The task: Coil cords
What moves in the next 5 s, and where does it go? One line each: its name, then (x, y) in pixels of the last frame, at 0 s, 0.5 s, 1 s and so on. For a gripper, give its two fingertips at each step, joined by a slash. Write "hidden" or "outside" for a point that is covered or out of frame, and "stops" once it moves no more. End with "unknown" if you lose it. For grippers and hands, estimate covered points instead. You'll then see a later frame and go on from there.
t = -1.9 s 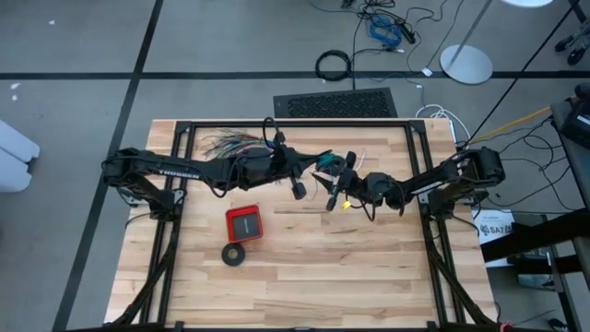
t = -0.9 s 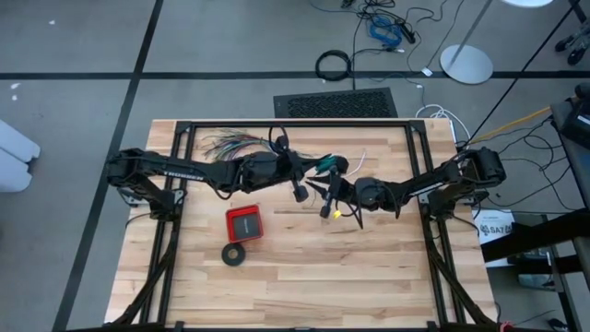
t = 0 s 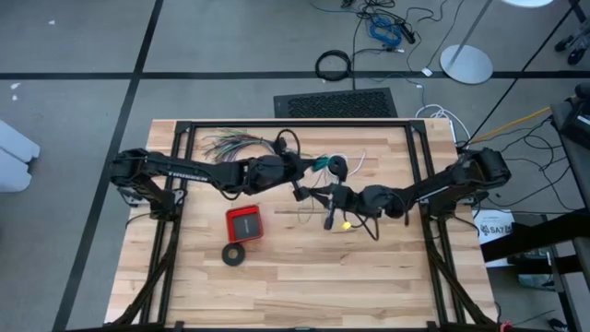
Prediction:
thin grey cord: (312, 196) (334, 187) (332, 197) (329, 205) (327, 205) (327, 208) stops
robot's right gripper: (306, 190)/(306, 190) (335, 179)/(335, 179) (319, 211)/(319, 211) (336, 220)/(337, 214) (326, 204)/(329, 195) (308, 198)/(311, 189) (305, 189)/(308, 181) (304, 193)/(306, 185) (304, 192)/(305, 188) (313, 194)/(313, 192) (305, 199)/(307, 189)

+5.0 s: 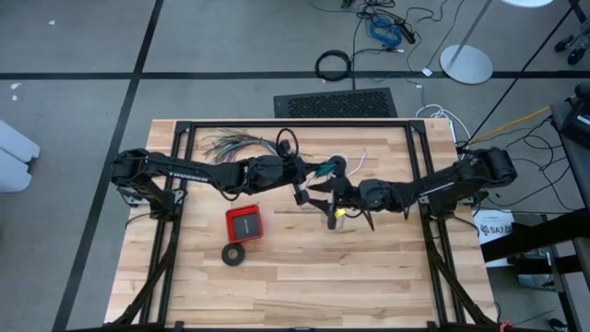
teal cord holder: (324, 169) (324, 170) (321, 167) (320, 162) (320, 158) (317, 157) (319, 158) (321, 158) (322, 160) (324, 165) (324, 167)
thin grey cord: (327, 210) (328, 210) (333, 204) (333, 202) (330, 206) (339, 202) (343, 202) (342, 204) (337, 205) (332, 205) (330, 206)
robot's left gripper: (319, 166)/(319, 166) (319, 165)/(319, 166) (314, 164)/(314, 164) (317, 159)/(317, 160) (314, 153)/(314, 154) (310, 155)/(310, 155) (315, 154)/(315, 155) (315, 154)/(315, 154) (317, 157)/(317, 157) (318, 162)/(318, 162) (319, 163)/(319, 163)
robot's right gripper: (305, 199)/(307, 189) (303, 191)/(304, 188) (320, 180)/(320, 180) (336, 185)/(336, 185) (314, 216)/(314, 216) (338, 193)/(338, 193) (354, 201)/(355, 199) (359, 203)/(366, 192) (322, 207)/(325, 195) (311, 188)/(316, 180) (309, 184)/(311, 180)

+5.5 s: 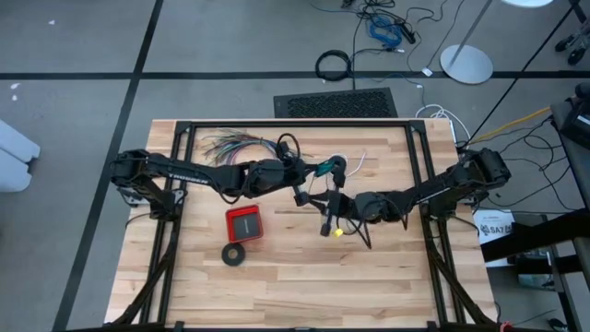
teal cord holder: (324, 169) (321, 166) (322, 161) (317, 160) (313, 160) (314, 160) (315, 160) (317, 161) stops
robot's right gripper: (303, 198)/(303, 198) (336, 176)/(336, 176) (316, 206)/(316, 206) (317, 235)/(317, 235) (339, 204)/(339, 204) (353, 194)/(354, 192) (357, 195)/(362, 185) (325, 205)/(328, 195) (313, 188)/(318, 178) (312, 181)/(313, 179) (309, 186)/(309, 186)

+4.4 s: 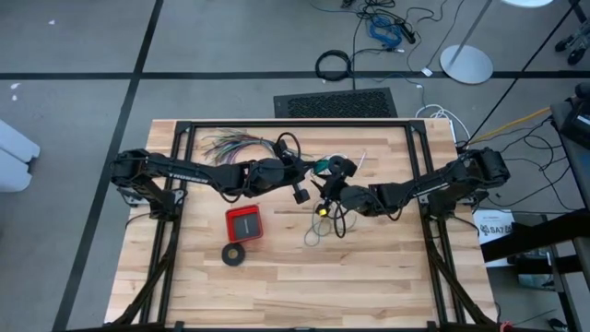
teal cord holder: (321, 166) (319, 164) (318, 162) (317, 161) (315, 170) (317, 177) (321, 178) stops
robot's left gripper: (315, 162)/(315, 163) (316, 163)/(316, 163) (313, 161)/(313, 161) (312, 156)/(312, 156) (314, 166)/(314, 166) (313, 173)/(313, 173) (314, 174)/(316, 177) (316, 175)/(318, 179) (318, 171)/(319, 175) (316, 174)/(318, 179) (313, 178)/(314, 182)
robot's right gripper: (313, 180)/(315, 176) (309, 184)/(309, 184) (318, 185)/(318, 185) (324, 189)/(324, 189) (321, 202)/(322, 199) (330, 205)/(332, 199) (328, 205)/(331, 199) (328, 206)/(330, 201) (326, 205)/(328, 199) stops

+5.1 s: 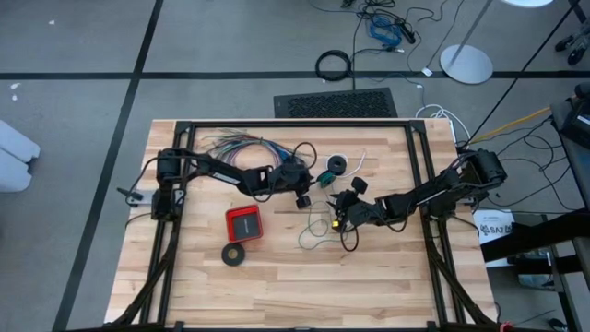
robot's left gripper: (314, 178)/(315, 182) (314, 179)/(315, 184) (315, 180)/(316, 185) (316, 180)/(318, 184) (317, 177)/(319, 181) (323, 184)/(323, 184) stops
robot's right gripper: (328, 201)/(330, 196) (327, 200)/(330, 195) (327, 200)/(330, 195) (327, 200)/(329, 195) (326, 200)/(328, 195) (326, 200)/(329, 195) (327, 203)/(330, 197) (339, 191)/(342, 185) (335, 190)/(338, 184) stops

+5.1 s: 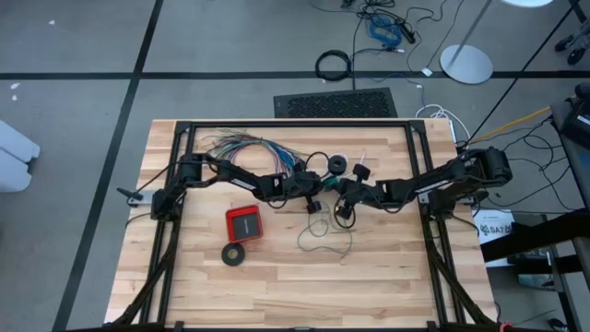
teal cord holder: (329, 184) (329, 185) (331, 188) (332, 190) (332, 191) (332, 192) (334, 187) (336, 181) (337, 175) (339, 167) (341, 167)
robot's left gripper: (323, 184)/(323, 184) (322, 187)/(322, 187) (324, 189)/(324, 189) (326, 193)/(326, 193) (327, 192)/(327, 194) (327, 190)/(328, 191) (329, 186)/(329, 186) (332, 173)/(332, 173) (332, 172)/(332, 172) (335, 164)/(335, 164) (338, 169)/(338, 169)
robot's right gripper: (335, 188)/(335, 188) (338, 191)/(341, 184) (337, 191)/(341, 183) (333, 194)/(337, 186) (333, 195)/(336, 188) (333, 197)/(336, 190) (336, 192)/(339, 185) (341, 194)/(345, 187) (348, 190)/(352, 183) (338, 197)/(342, 190) (338, 184)/(343, 177)

